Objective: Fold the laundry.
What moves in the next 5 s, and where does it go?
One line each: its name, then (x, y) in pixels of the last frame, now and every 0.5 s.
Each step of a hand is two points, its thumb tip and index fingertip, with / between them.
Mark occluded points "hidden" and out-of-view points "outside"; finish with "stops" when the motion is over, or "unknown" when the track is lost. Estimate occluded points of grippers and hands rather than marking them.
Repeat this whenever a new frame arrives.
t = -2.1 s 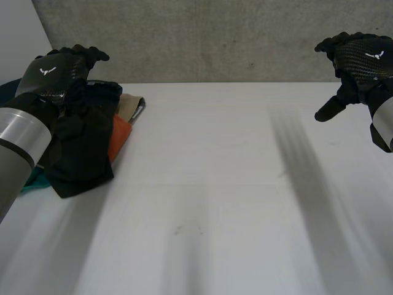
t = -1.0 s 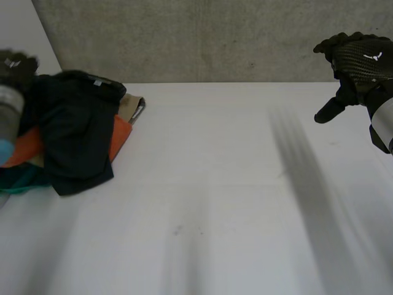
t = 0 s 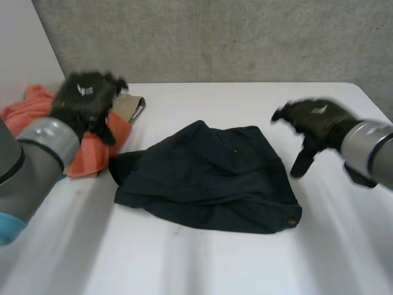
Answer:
dark navy shorts: (210, 181) (207, 171) (189, 131) (155, 129) (148, 144) (142, 159) (150, 172) (170, 184) (189, 195) (186, 179) (183, 163)
left robot hand: (112, 143)/(126, 85) (138, 168)/(150, 138) (122, 54)/(134, 24) (115, 47)/(123, 18) (130, 127)/(136, 92) (146, 207)/(150, 167) (147, 212)/(152, 176) (139, 166)/(145, 142) (131, 120)/(138, 108) (130, 109)/(138, 95) (128, 99)/(138, 82)
right robot hand: (294, 175)/(273, 119) (286, 187)/(272, 154) (314, 95)/(304, 62) (319, 77)/(307, 12) (285, 115)/(268, 64) (251, 153)/(229, 117) (249, 160)/(228, 133) (267, 146)/(252, 123) (286, 132)/(276, 114) (268, 122)/(257, 104) (250, 113)/(239, 95)

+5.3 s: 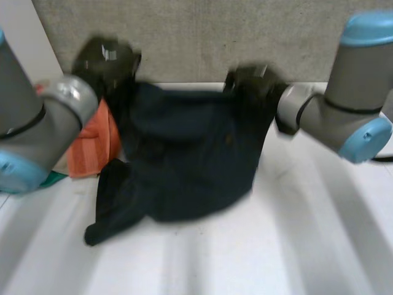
dark navy shorts: (181, 154) (205, 45) (204, 147) (207, 148) (210, 144) (210, 144) (210, 150) (209, 186) (201, 168) (212, 176) (234, 163)
left robot hand: (128, 92)/(138, 74) (130, 33)/(139, 20) (156, 180)/(165, 153) (150, 222)/(159, 181) (157, 173)/(166, 152) (162, 166)/(171, 144) (155, 171)/(163, 150) (145, 219)/(157, 196) (137, 158)/(148, 137) (130, 198)/(140, 178) (140, 225)/(154, 202)
right robot hand: (239, 108)/(227, 89) (282, 43)/(271, 25) (271, 187)/(256, 162) (277, 188)/(269, 168) (273, 193)/(266, 172) (276, 191)/(268, 170) (285, 195)/(272, 171) (315, 218)/(285, 178) (291, 227)/(268, 185) (312, 206)/(293, 180) (325, 215)/(302, 187)

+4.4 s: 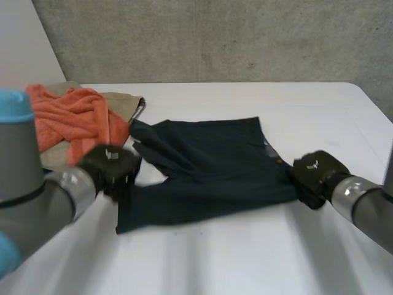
dark navy shorts: (208, 171) (231, 195) (246, 36) (218, 134) (222, 178) (226, 213) (226, 214) (225, 214) (224, 206) (224, 191) (226, 177)
left robot hand: (127, 192)/(136, 172) (140, 225)/(154, 202) outside (155, 159)/(162, 136) (137, 175)/(155, 139) (128, 190)/(153, 147) (150, 188)/(167, 163) (147, 191)/(163, 172) (140, 197)/(153, 178) (149, 173)/(161, 148) (159, 150)/(171, 119)
right robot hand: (308, 204)/(291, 178) (325, 215)/(302, 187) outside (284, 154)/(273, 132) (303, 200)/(284, 175) (318, 237)/(292, 210) (319, 241)/(292, 213) (319, 243)/(293, 215) (315, 225)/(291, 197) (306, 192)/(288, 165) (298, 161)/(285, 130)

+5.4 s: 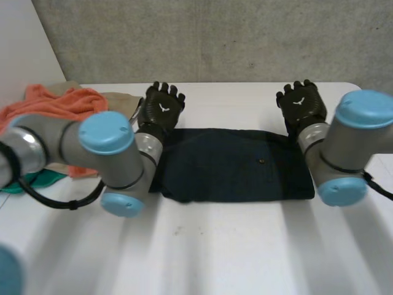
dark navy shorts: (229, 166) (241, 170) (255, 175) (212, 179) (213, 183) (212, 184) (210, 183) (233, 169) (293, 132) (344, 112) (358, 119)
left robot hand: (169, 136)/(182, 96) (155, 151)/(169, 95) (144, 164)/(157, 103) (140, 130)/(146, 62) (180, 162)/(191, 118) (190, 184)/(208, 143) (204, 175)/(243, 107) (207, 180)/(258, 117) (208, 170)/(257, 106) stops
right robot hand: (292, 140)/(279, 95) (314, 152)/(299, 119) (335, 159)/(320, 135) (200, 189)/(163, 143) (245, 171)/(229, 121) (256, 188)/(246, 144) (261, 192)/(256, 146) (271, 196)/(263, 161) (325, 149)/(319, 126) (374, 121)/(371, 107) outside

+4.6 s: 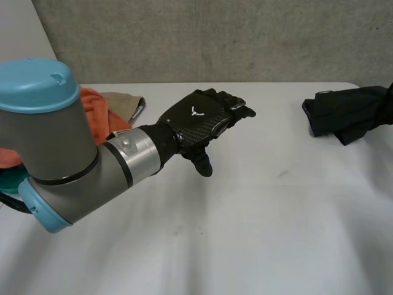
dark navy shorts: (352, 112) (359, 121) stops
orange towel: (64, 129) (64, 129) (64, 129) (68, 128) (123, 150) (179, 171) (215, 173) (224, 146) (208, 149) (198, 152) (216, 166)
left robot hand: (208, 174)/(254, 114) (211, 171)/(259, 108) (76, 111)/(86, 58) (69, 118)/(79, 95) (99, 152)/(111, 127) (128, 185)/(143, 158) (147, 180)/(161, 153) (150, 118)/(157, 95) (148, 94)/(150, 74) (147, 84)/(147, 66) (140, 126)/(143, 107)
right robot hand: (382, 122)/(381, 108) outside (352, 120)/(333, 65) (313, 181)/(295, 127) (298, 191)/(281, 144) (284, 201)/(268, 160) (267, 178)/(250, 141) (247, 105)/(227, 71) (274, 177)/(253, 138) (262, 201)/(248, 170) (296, 160)/(282, 139)

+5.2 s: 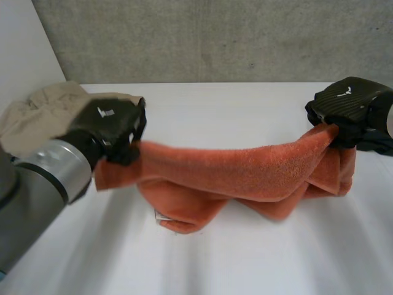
orange towel: (228, 177) (225, 181) (220, 176) (218, 176) (212, 179) (243, 58) (221, 143) (216, 160) (218, 159) (222, 155) (232, 152)
left robot hand: (134, 156)/(139, 136) (141, 161)/(145, 145) (131, 155)/(135, 141) (130, 160)/(133, 144) (117, 163)/(122, 148) (112, 1)/(117, 0) (128, 151)/(133, 135) (122, 195)/(131, 156) (115, 209)/(127, 176) (125, 175)/(135, 157) (113, 152)/(120, 132)
right robot hand: (332, 141)/(314, 122) (286, 158)/(267, 129) (302, 170)/(294, 136) (280, 166)/(278, 147) (333, 159)/(321, 141) outside (292, 198)/(274, 175) (291, 195)/(275, 165) (292, 200)/(274, 159) (291, 202)/(272, 162) (329, 186)/(308, 140)

